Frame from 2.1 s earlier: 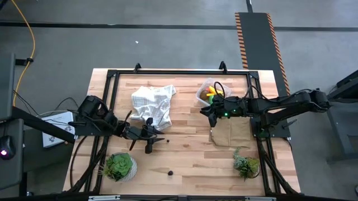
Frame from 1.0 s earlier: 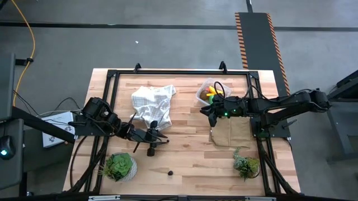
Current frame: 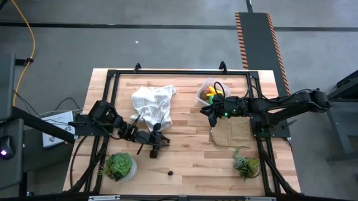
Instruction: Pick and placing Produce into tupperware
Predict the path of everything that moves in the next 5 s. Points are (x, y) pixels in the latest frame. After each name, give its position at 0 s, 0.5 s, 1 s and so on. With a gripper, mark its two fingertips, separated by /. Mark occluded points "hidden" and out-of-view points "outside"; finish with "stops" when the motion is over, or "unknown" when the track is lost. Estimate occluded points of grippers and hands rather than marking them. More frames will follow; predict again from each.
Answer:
small dark blueberry: (168, 141) (168, 141) (169, 142) (169, 143) (170, 137) (171, 122) (174, 105) (175, 87) (184, 82) (193, 78) (198, 84)
robot's left gripper: (170, 141)/(169, 145) (170, 141)/(169, 145) (170, 142)/(170, 144) (171, 143)/(170, 145) (172, 139)/(172, 141) (171, 121)/(171, 123) (176, 105)/(176, 107) (177, 85)/(177, 88) (186, 80)/(186, 82) (194, 75)/(194, 77) (199, 82)/(199, 83)
robot's right gripper: (200, 111)/(201, 109) (200, 111)/(201, 109) (200, 111)/(201, 109) (200, 111)/(201, 109) (200, 111)/(201, 109) (197, 110)/(198, 108) (195, 106)/(195, 105) (197, 77)/(196, 79) (194, 76)/(194, 78) (198, 70)/(197, 72) (207, 59)/(206, 60)

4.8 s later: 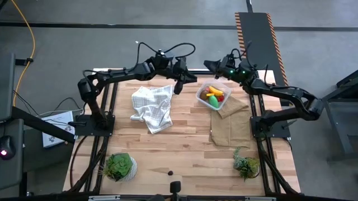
small dark blueberry: (196, 80) (200, 89) (202, 93) (203, 93) (204, 93) (204, 93) hidden hidden hidden hidden hidden
robot's left gripper: (197, 79)/(197, 80) (201, 89)/(201, 91) (203, 93)/(203, 95) (205, 93)/(205, 94) (203, 91)/(204, 93) (204, 91)/(204, 94) (203, 92)/(203, 93) (183, 101)/(183, 102) (164, 123)/(163, 124) (145, 134)/(144, 135) (148, 140)/(148, 141)
robot's right gripper: (203, 61)/(203, 63) (211, 58)/(211, 58) (216, 65)/(216, 64) (220, 76)/(221, 75) (220, 76)/(221, 75) (220, 76)/(221, 75) (220, 76)/(221, 75) (219, 87)/(219, 86) (217, 97)/(217, 95) (213, 97)/(214, 95) (213, 97)/(214, 96)

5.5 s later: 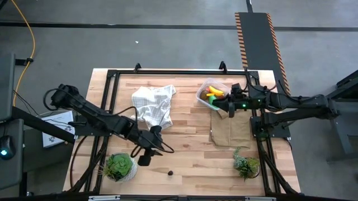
robot's left gripper: (164, 150)/(163, 154) (171, 157)/(168, 163) (172, 160)/(167, 165) (169, 168)/(164, 172) (171, 169)/(166, 172) (172, 171)/(166, 174) (172, 172)/(166, 175) (172, 172)/(166, 175) (173, 169)/(168, 172) (173, 172)/(168, 175) (174, 174)/(169, 176)
robot's right gripper: (212, 103)/(212, 101) (212, 107)/(212, 105) (212, 109)/(213, 107) (212, 112)/(213, 110) stops

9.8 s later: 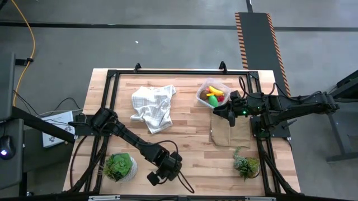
dark blackberry: hidden hidden hidden hidden hidden (189, 83) (175, 64) (182, 65) (184, 67) (185, 69) (186, 71)
robot's left gripper: (170, 174)/(168, 176) (170, 174)/(168, 177) (175, 174)/(173, 177) (189, 155)/(188, 158) (197, 113)/(197, 117) (187, 80)/(187, 84) (174, 62)/(174, 65) (181, 63)/(181, 66) (182, 66)/(182, 69) (183, 69)/(184, 72) (185, 69)/(186, 73)
robot's right gripper: (213, 112)/(213, 109) (213, 112)/(213, 109) (213, 112)/(213, 109) (212, 109)/(213, 107) (214, 94)/(216, 93) (200, 95)/(201, 94) (194, 76)/(194, 77) (189, 66)/(188, 68) (189, 66)/(186, 69) (189, 67)/(186, 70) (187, 70)/(185, 73)

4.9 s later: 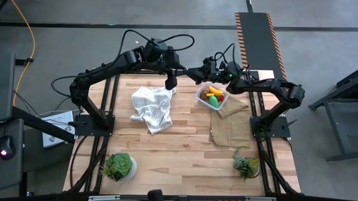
dark blackberry: (186, 71) (186, 71) (186, 71) (185, 71) (185, 72) (185, 72) (186, 72) (185, 73) (185, 72) (186, 69) (192, 80)
robot's left gripper: (185, 70)/(186, 73) (185, 69)/(186, 73) (185, 70)/(186, 73) (186, 71)/(186, 74) (185, 72)/(186, 75) (185, 71)/(186, 74) (185, 70)/(186, 74) (185, 68)/(186, 76) (176, 70)/(178, 80) (161, 77)/(163, 83) (152, 75)/(154, 79)
robot's right gripper: (188, 70)/(185, 73) (187, 71)/(185, 74) (187, 71)/(185, 73) (187, 72)/(185, 74) (187, 71)/(185, 73) (186, 71)/(185, 73) (186, 72)/(185, 73) (186, 72)/(185, 73) (187, 71)/(186, 72) (188, 68)/(188, 70) (193, 79)/(193, 79)

